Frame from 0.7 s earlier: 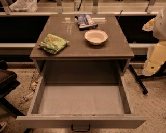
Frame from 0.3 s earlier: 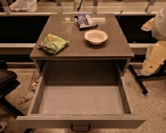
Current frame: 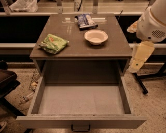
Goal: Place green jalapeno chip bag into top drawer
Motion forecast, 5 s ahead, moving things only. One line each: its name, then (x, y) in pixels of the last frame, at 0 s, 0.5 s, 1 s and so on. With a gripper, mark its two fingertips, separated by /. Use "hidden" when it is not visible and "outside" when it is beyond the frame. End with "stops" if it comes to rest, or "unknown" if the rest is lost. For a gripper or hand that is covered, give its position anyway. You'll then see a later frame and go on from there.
green jalapeno chip bag: (53, 44) (53, 44) (53, 44) (53, 44) (53, 44) (53, 44) (53, 44) (52, 42) (51, 42) stops
robot gripper: (132, 71)/(128, 30) (114, 65)/(107, 30) (102, 61)/(94, 29) (93, 58)/(85, 28) (84, 55)/(75, 26) (74, 51)/(63, 25) (64, 49)/(51, 26) (58, 50)/(49, 32) (56, 48)/(49, 34) (54, 46)/(49, 36) (54, 46)/(49, 36)

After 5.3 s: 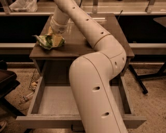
green jalapeno chip bag: (50, 41) (55, 37) (61, 32) (68, 30) (77, 37) (82, 48) (79, 61) (79, 78) (77, 90) (76, 91) (74, 92)
robot gripper: (54, 46)/(49, 36) (59, 43)/(55, 31) (63, 39)/(61, 27) (69, 39)/(68, 25) (78, 47)/(78, 32) (82, 57)/(82, 42) (78, 69)/(79, 56) (78, 86)/(78, 75) (75, 96)/(77, 87) (74, 97)/(76, 87) (73, 98)/(75, 88)

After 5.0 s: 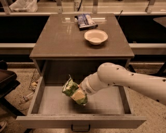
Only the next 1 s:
robot gripper: (73, 98)/(75, 88) (73, 99)/(76, 87) (71, 105)/(77, 83)

